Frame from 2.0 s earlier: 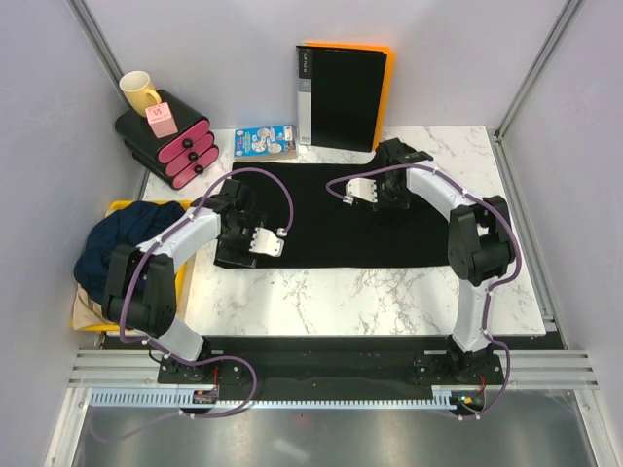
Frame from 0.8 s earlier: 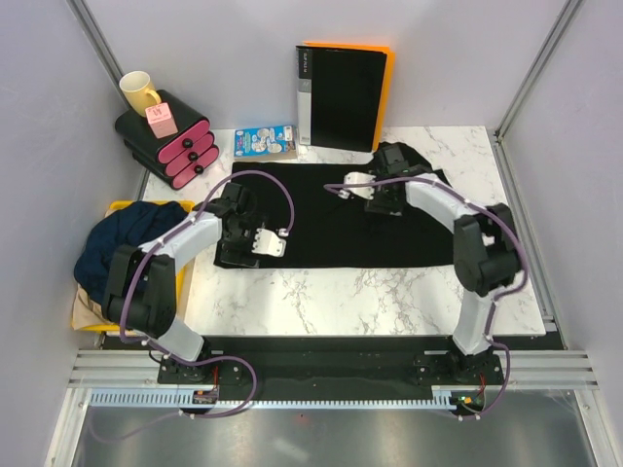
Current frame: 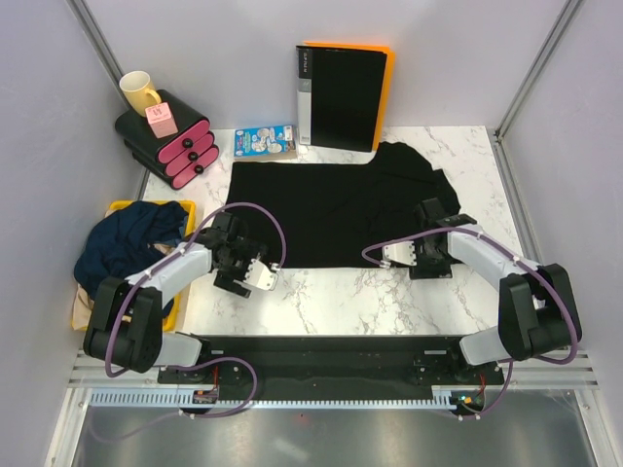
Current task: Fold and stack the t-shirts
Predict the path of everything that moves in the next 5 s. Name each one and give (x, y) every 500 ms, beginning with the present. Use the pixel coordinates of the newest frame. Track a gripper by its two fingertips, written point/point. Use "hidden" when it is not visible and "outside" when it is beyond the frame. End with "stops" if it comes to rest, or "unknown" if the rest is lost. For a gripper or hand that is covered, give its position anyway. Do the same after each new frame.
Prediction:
black t-shirt: (348, 211) (348, 211) (348, 211) (348, 211) (349, 215) (350, 233) (350, 250) stops
robot's left gripper: (248, 253)/(236, 282) (250, 237)/(240, 266) (247, 241)/(241, 260) (247, 242)/(241, 260) (241, 261)/(241, 261) (235, 292)/(235, 292) (235, 297)/(224, 319) (239, 237)/(232, 270) (227, 164)/(227, 194) (244, 183)/(233, 209) (244, 198)/(232, 221)
robot's right gripper: (438, 276)/(435, 255) (437, 285)/(435, 266) (438, 283)/(436, 265) (426, 259)/(425, 244) (428, 261)/(428, 261) (432, 287)/(432, 287) (442, 317)/(435, 297) (415, 244)/(421, 222) (425, 166)/(440, 155) (407, 174)/(421, 165) (402, 180)/(414, 173)

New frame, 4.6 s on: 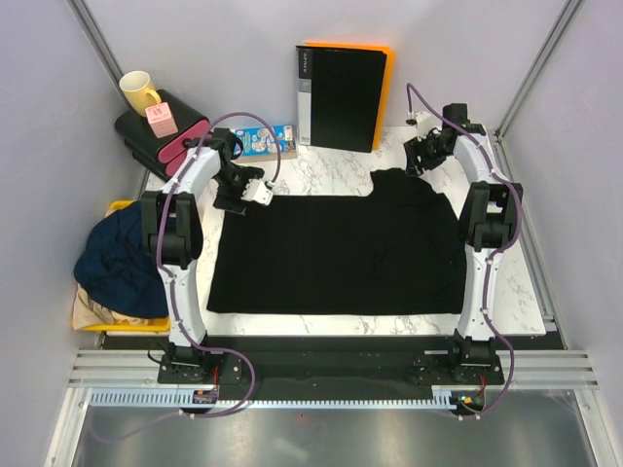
robot's left gripper: (245, 187)/(234, 212) (244, 199)/(231, 222) (243, 195)/(232, 216) (249, 187)/(237, 209) (253, 175)/(242, 198) (249, 187)/(240, 202) (240, 201)/(240, 201) (241, 202)/(241, 202) (242, 205)/(242, 205) (232, 198)/(232, 198) (223, 218)/(223, 218)
robot's right gripper: (406, 174)/(419, 166) (401, 180)/(413, 173) (399, 178)/(407, 173) (394, 179)/(402, 172) (395, 179)/(403, 172) (395, 179)/(403, 172) (397, 179)/(404, 173) (401, 177)/(401, 177) (408, 152)/(408, 152) (419, 178)/(419, 178) (431, 196)/(431, 196)

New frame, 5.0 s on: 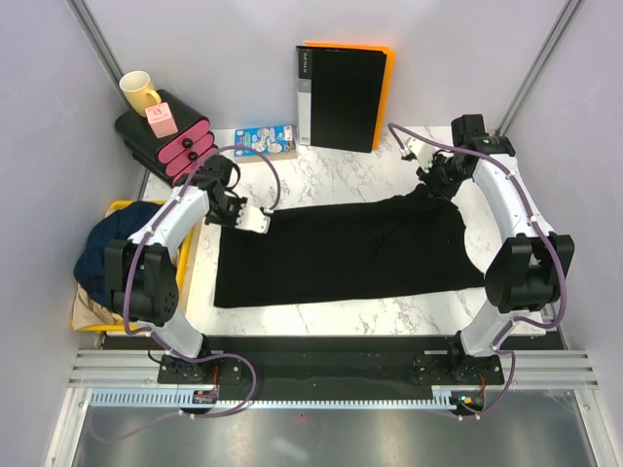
black t-shirt: (350, 251) (349, 264) (351, 265) (351, 265) (351, 265) (351, 265) (351, 265) (351, 265) (350, 261) (346, 248) (341, 235)
robot's left gripper: (223, 219)/(223, 219) (227, 247)/(227, 247) (230, 256)/(230, 256) (229, 261)/(224, 271) (232, 235)/(226, 251) (236, 253)/(236, 253) (238, 245)/(238, 245) (240, 251)/(240, 251) (238, 248)/(238, 248) (226, 228)/(226, 228) (226, 222)/(226, 222)
robot's right gripper: (431, 196)/(431, 196) (434, 243)/(434, 243) (437, 249)/(437, 249) (436, 257)/(437, 247) (439, 255)/(441, 239) (431, 208)/(431, 208) (437, 209)/(437, 209) (449, 213)/(449, 213) (446, 222)/(446, 222) (453, 204)/(453, 204) (451, 188)/(454, 185)

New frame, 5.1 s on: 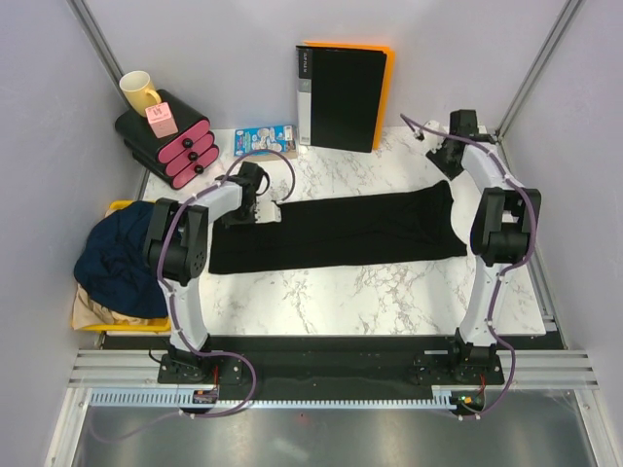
robot's left gripper: (225, 221)/(225, 221) (225, 204)/(227, 226) (226, 204)/(228, 227) (227, 206)/(229, 229) (228, 208)/(230, 230) (229, 209)/(231, 231) (230, 210)/(231, 232) (231, 210)/(232, 232) stops
robot's right gripper: (448, 175)/(455, 169) (421, 216)/(428, 206) (408, 227)/(413, 219) (403, 227)/(403, 227) (412, 246)/(412, 246) (411, 271)/(412, 262) (408, 223)/(408, 223) (402, 230)/(402, 230) (396, 249)/(397, 247) (391, 231)/(394, 223) (397, 229)/(397, 229)

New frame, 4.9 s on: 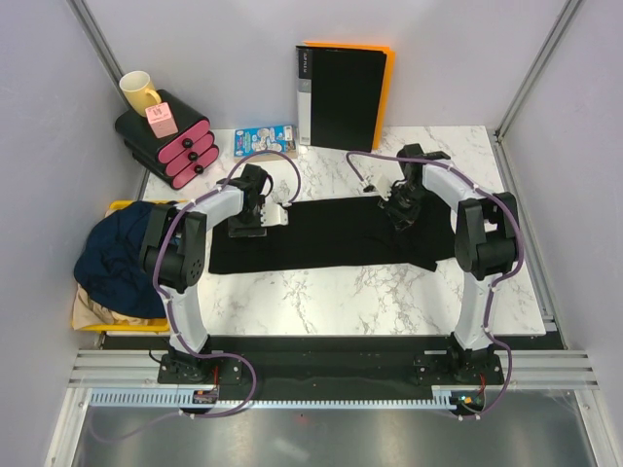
black t-shirt: (341, 232) (341, 232) (339, 232) (338, 232) (340, 230) (360, 213) (373, 194) (373, 194) (373, 195) (379, 208) (395, 239)
robot's left gripper: (234, 214)/(235, 235) (235, 211)/(237, 232) (237, 208)/(238, 230) (237, 206)/(238, 228) (239, 199)/(240, 222) (234, 198)/(235, 220) (231, 206)/(232, 229) (209, 178)/(223, 195) (196, 178)/(214, 194) (203, 173)/(219, 191) (239, 194)/(248, 225)
robot's right gripper: (397, 229)/(397, 229) (396, 236)/(396, 236) (384, 251)/(384, 251) (387, 256)/(389, 245) (406, 225)/(406, 225) (422, 183)/(422, 183) (432, 159)/(442, 149) (378, 167)/(378, 167) (331, 205)/(331, 205) (349, 237)/(349, 237) (380, 267)/(385, 252)

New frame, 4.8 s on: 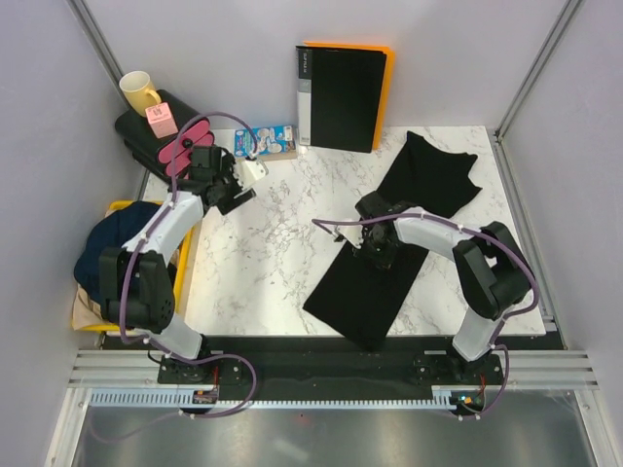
black t-shirt: (395, 239) (395, 239) (395, 239) (395, 239) (397, 237) (406, 214) (394, 219) (393, 219) (393, 219) (388, 226) (375, 257)
robot's left gripper: (220, 178)/(234, 201) (271, 217)/(266, 249) (301, 243)/(284, 269) (306, 232)/(289, 258) (305, 228)/(289, 253) (306, 226)/(290, 252) (304, 225)/(289, 250) (287, 193)/(281, 220) (232, 165)/(243, 191) (216, 166)/(230, 191) (213, 159)/(228, 184)
robot's right gripper: (379, 267)/(379, 267) (390, 231)/(391, 228) (403, 256)/(403, 256) (388, 255)/(388, 255) (393, 241)/(393, 241) (400, 212)/(400, 212) (380, 229)/(380, 229) (363, 248)/(363, 248) (357, 240)/(357, 240) (350, 246)/(350, 246) (337, 294)/(337, 294)

